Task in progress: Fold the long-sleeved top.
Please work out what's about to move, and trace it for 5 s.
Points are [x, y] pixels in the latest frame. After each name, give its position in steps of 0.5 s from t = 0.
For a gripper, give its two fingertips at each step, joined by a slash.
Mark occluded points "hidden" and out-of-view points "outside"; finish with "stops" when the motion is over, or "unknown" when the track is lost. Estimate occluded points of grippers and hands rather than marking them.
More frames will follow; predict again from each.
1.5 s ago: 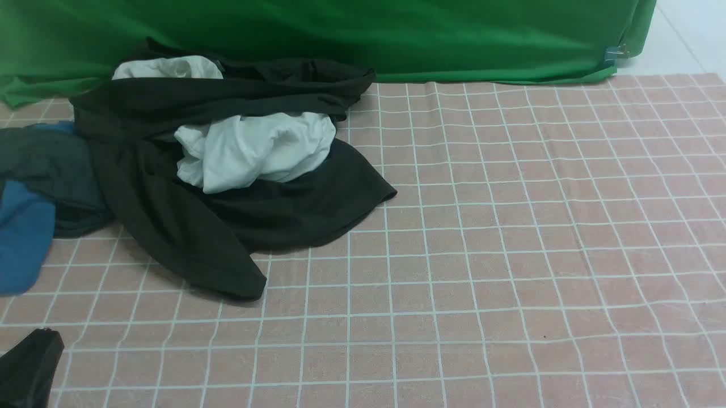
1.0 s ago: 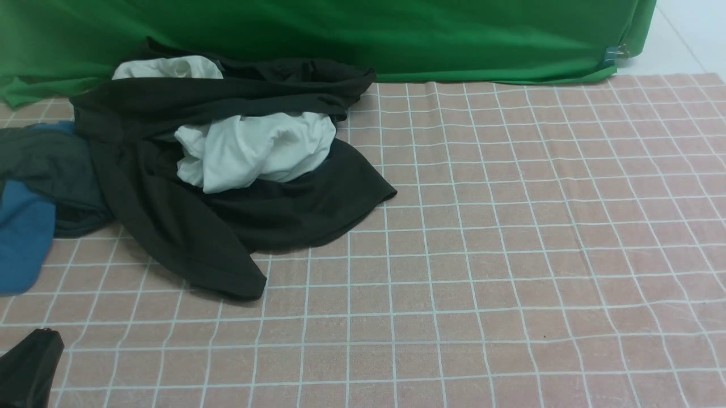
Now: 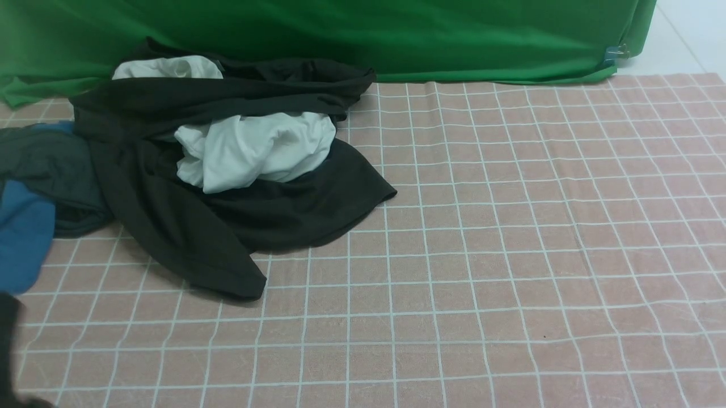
white garment: [236, 133] [236, 133] [236, 133] [236, 133] [236, 133] [236, 133] [236, 133] [236, 133] [248, 104] [162, 47] [21, 45]
robot's left gripper: [4, 307]/[6, 307] outside [54, 262]/[57, 263] [206, 284]/[207, 284] [227, 219]/[229, 220] [266, 198]/[267, 199] [216, 143]/[249, 161] [236, 161]/[255, 171] [234, 83]/[244, 87] outside outside
robot's right gripper: outside outside outside outside [672, 290]/[684, 279] [662, 261]/[676, 245] [663, 249]/[678, 230] [662, 249]/[678, 230] [663, 236]/[680, 217] [668, 199]/[687, 181] [668, 200]/[687, 181]

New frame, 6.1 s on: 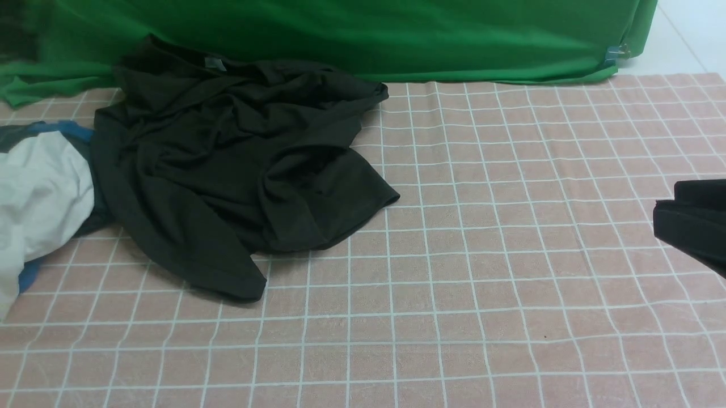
black long-sleeved top: [233, 165] [233, 165] [233, 165] [233, 165] [233, 165] [233, 165] [233, 165] [242, 177] [257, 201] [263, 232] [263, 232]
robot's left gripper: outside/[36, 50] [281, 197]/[296, 208] [276, 168]/[317, 180] [305, 162]/[306, 162] [279, 191]/[281, 192] [255, 171]/[284, 188] [282, 180]/[293, 186] [312, 161]/[316, 163] [438, 343]/[441, 348] outside outside
robot's right gripper: [663, 222]/[682, 201] [662, 224]/[682, 203] [660, 237]/[680, 217] [653, 221]/[672, 204] [553, 200]/[574, 185] [567, 261]/[585, 245] [596, 243]/[614, 226] [625, 175]/[649, 160] outside [503, 231]/[533, 221] [408, 224]/[441, 214]

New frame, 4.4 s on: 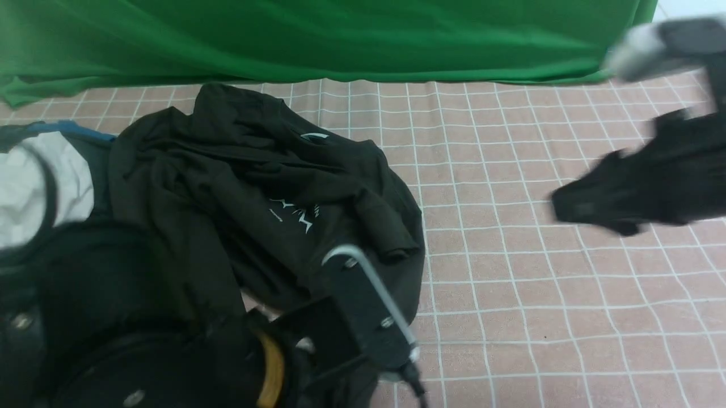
black long-sleeved top: [263, 232] [263, 232] [263, 232] [340, 219] [463, 223] [510, 233] [508, 235] [508, 235] [508, 235] [490, 230] [443, 272]
robot's left gripper: outside outside outside [373, 402]/outside [602, 384]/[606, 391] [598, 374]/outside [417, 320]/[429, 347] [431, 293]/[455, 335] [415, 313]/[417, 316] [166, 173]/[168, 177] [194, 329]/[196, 331]
robot's right gripper: [554, 209]/[578, 201] [414, 221]/[448, 210] [404, 239]/[430, 231] [456, 179]/[459, 178] outside outside outside outside outside outside outside

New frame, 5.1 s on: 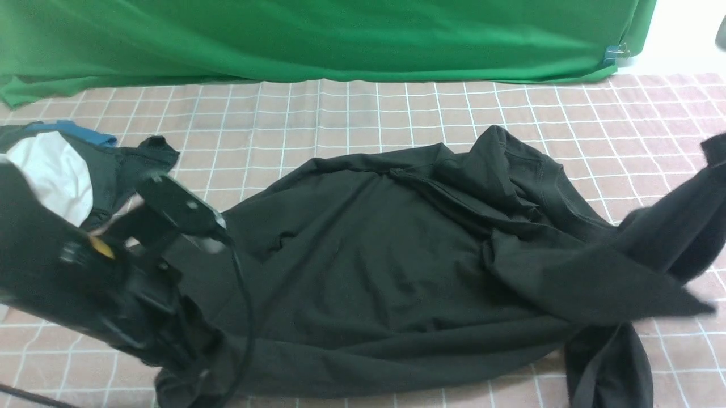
black long-sleeved top: [437, 278] [426, 272] [425, 272] [425, 272] [427, 277] [429, 283] [431, 289] [436, 295] [436, 297] [432, 297] [421, 295]
robot's left gripper: [204, 338]/[207, 341] [187, 287]/[216, 296] [235, 323]/[249, 357] [267, 309]/[282, 351] [269, 311]/[273, 326] [259, 233]/[262, 237] outside outside outside [69, 293]/[114, 299] [83, 302]/[123, 313]
robot's right gripper: [723, 169]/outside [691, 163]/[694, 162] [681, 161]/[684, 160] [676, 159]/[679, 159] [675, 158]/[678, 158] [675, 155]/[678, 155] [673, 156]/[676, 155] [671, 156]/[673, 155] [670, 164]/[673, 164] [670, 165]/[673, 165] [666, 161]/[668, 161]

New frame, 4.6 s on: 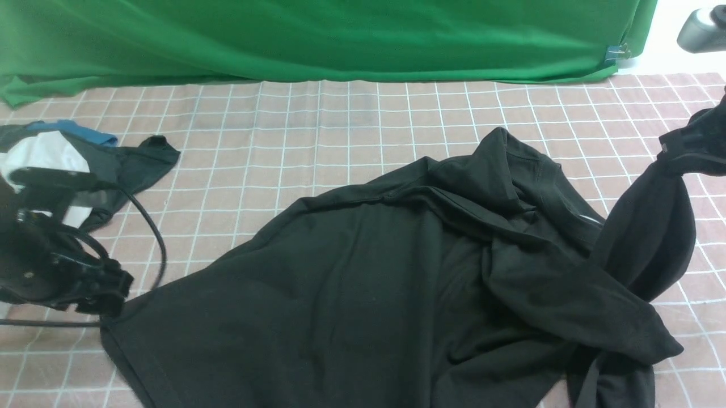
black long-sleeved top: [431, 297] [417, 294] [403, 290] [390, 280] [377, 266] [365, 252] [365, 252] [365, 252] [401, 230] [398, 192] [400, 250]
robot's left gripper: [69, 298]/[115, 305] [92, 318]/[130, 329] [139, 333]/[142, 334] [76, 71]/[80, 74] [91, 101]/[116, 118] [196, 138]/[209, 145] outside outside [209, 368]/[211, 371] outside [77, 220]/[81, 224]
robot's right gripper: [667, 164]/[670, 164] [665, 160]/[668, 160] [665, 158]/[668, 157] [676, 117]/[679, 117] [661, 140]/[664, 139] [659, 148]/[662, 148] [656, 154]/[659, 154] [656, 156]/[659, 155] [664, 144]/[666, 144] outside outside

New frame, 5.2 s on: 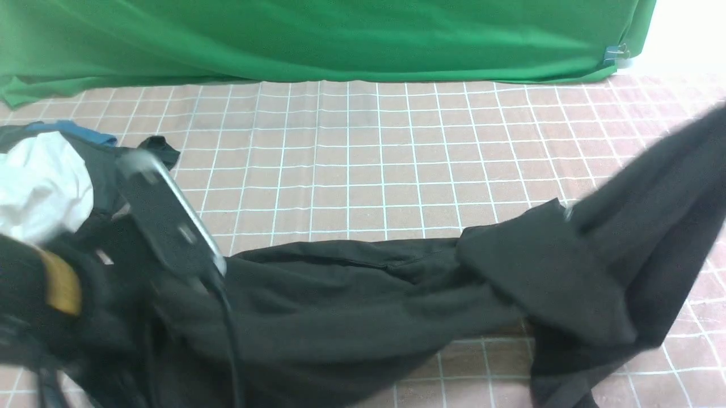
black long-sleeved top: [414, 300] [389, 286] [389, 171] [435, 235] [447, 264] [439, 268] [427, 272] [420, 274] [420, 274] [420, 274] [420, 265]
robot's left gripper: [164, 335]/[166, 339] outside outside [162, 251]/[165, 252] [152, 302]/[155, 304] [144, 291]/[147, 293] [174, 324]/[177, 325] [184, 321]/[187, 323] [190, 320]/[193, 321] stops
robot's right gripper: outside [686, 259]/[689, 258] outside outside outside outside [673, 196]/[682, 197] [636, 210]/[680, 205] [502, 299]/[546, 274] [517, 294]/[529, 286] [502, 89]/[511, 87]

